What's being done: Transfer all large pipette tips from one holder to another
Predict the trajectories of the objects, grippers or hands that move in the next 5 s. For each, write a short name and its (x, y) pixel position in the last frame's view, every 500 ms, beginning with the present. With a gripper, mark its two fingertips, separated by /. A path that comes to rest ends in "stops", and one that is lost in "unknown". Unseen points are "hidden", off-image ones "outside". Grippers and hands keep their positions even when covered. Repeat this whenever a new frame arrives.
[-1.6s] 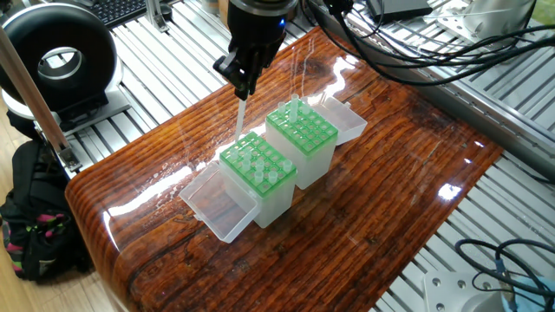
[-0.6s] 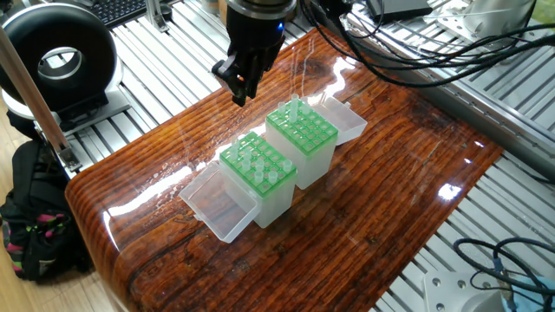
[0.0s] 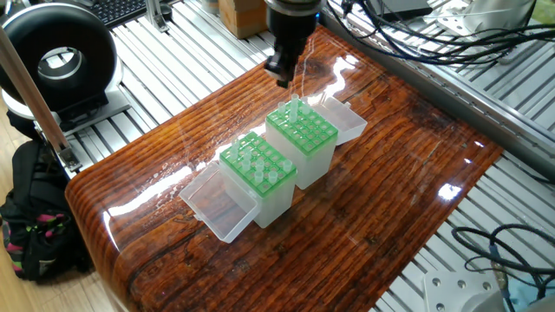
gripper: (279, 88)/(285, 80) (295, 89)/(299, 80) (306, 100)/(309, 89) (313, 112)/(315, 99) (314, 117)/(315, 104) (310, 120)/(312, 107) (307, 120)/(309, 107) (306, 120)/(308, 107) (304, 117)/(306, 104) stops

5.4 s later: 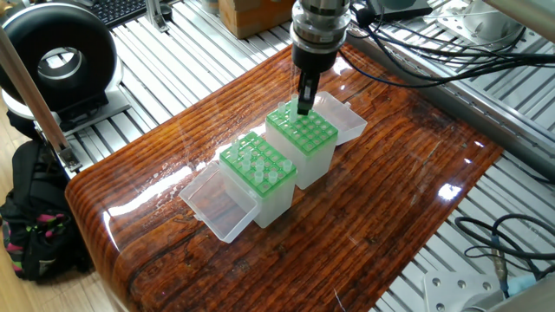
clear pipette tip: (304, 126) (304, 126) (304, 126) (306, 123) (310, 98) (314, 90) (314, 90) (314, 90) (314, 90) (303, 92) (293, 96)
gripper: (300, 115)/(302, 105) (301, 112)/(302, 108) (303, 110)/(304, 106) (307, 101)/(307, 97) (305, 89)/(305, 86) (307, 80)/(307, 77) (314, 71)/(315, 67) (320, 66)/(320, 62) (321, 65)/(322, 61) (316, 67)/(317, 63) (295, 74)/(297, 71)

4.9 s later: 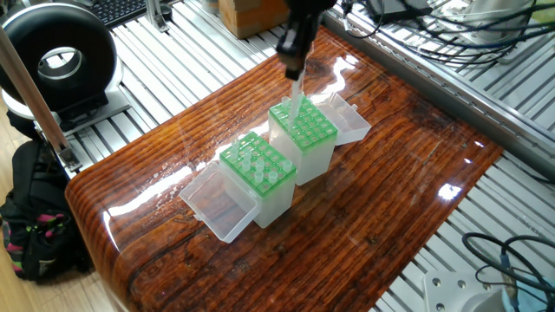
clear pipette tip: (296, 94) (284, 106) (273, 118) (271, 123) (271, 124) (272, 126) (273, 129) stops
gripper: (292, 77)/(293, 74) (276, 91)/(277, 88) (268, 98)/(270, 95) (268, 103)/(270, 101) (271, 107)/(273, 104) (271, 109)/(273, 107) (270, 111)/(272, 109) (271, 111)/(273, 109) (270, 111)/(272, 109) (273, 113)/(275, 111) (275, 118)/(277, 116)

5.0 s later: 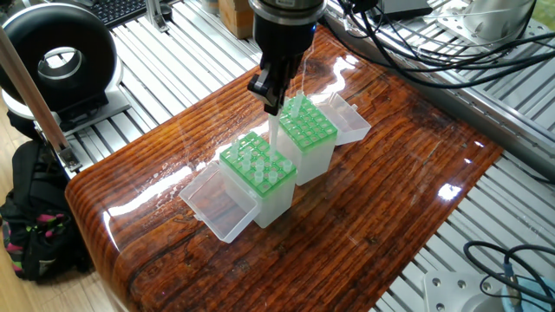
clear pipette tip: (274, 132) (274, 132) (275, 140) (276, 142) (276, 143) (274, 169) (274, 175) stops
gripper: (270, 111)/(272, 109) (274, 114)/(275, 112) (276, 118)/(277, 116) (274, 120)/(276, 118) (270, 122)/(274, 117) (269, 125)/(275, 117) (265, 128)/(274, 116) (264, 128)/(273, 116) (270, 113)/(277, 102) (281, 96)/(287, 85) (290, 88)/(297, 78)

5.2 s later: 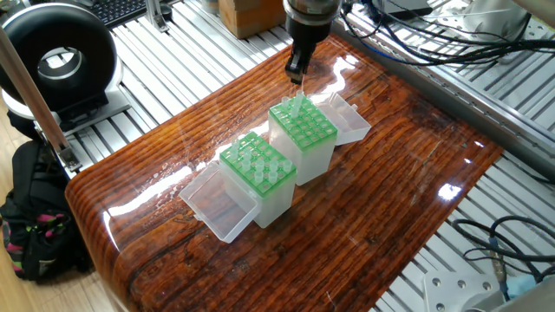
gripper: (288, 100)/(295, 89) (287, 116)/(295, 107) (290, 118)/(298, 109) (293, 117)/(302, 107) (292, 120)/(301, 111) (295, 117)/(304, 108) (295, 118)/(304, 108) (294, 118)/(303, 109) (292, 120)/(300, 111) stops

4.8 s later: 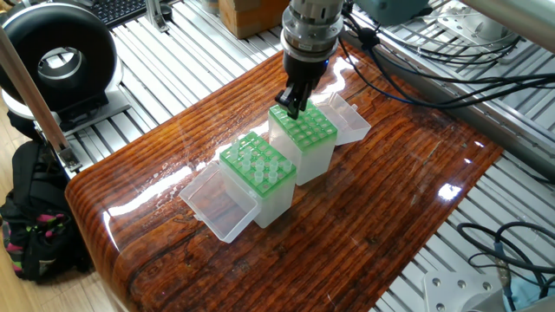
clear pipette tip: (296, 120) (296, 120) (296, 120) (296, 120) (296, 120) (297, 120) (297, 119) (299, 113) (299, 111) (301, 104) (301, 102)
gripper: (290, 118)/(298, 109) (288, 117)/(296, 109) (288, 116)/(294, 110) (289, 115)/(293, 111) (291, 113)/(294, 110) (294, 108)/(296, 106) (295, 104)/(297, 101) (295, 99)/(298, 96) (296, 93)/(299, 90) (298, 86)/(301, 83) (299, 84)/(302, 81)

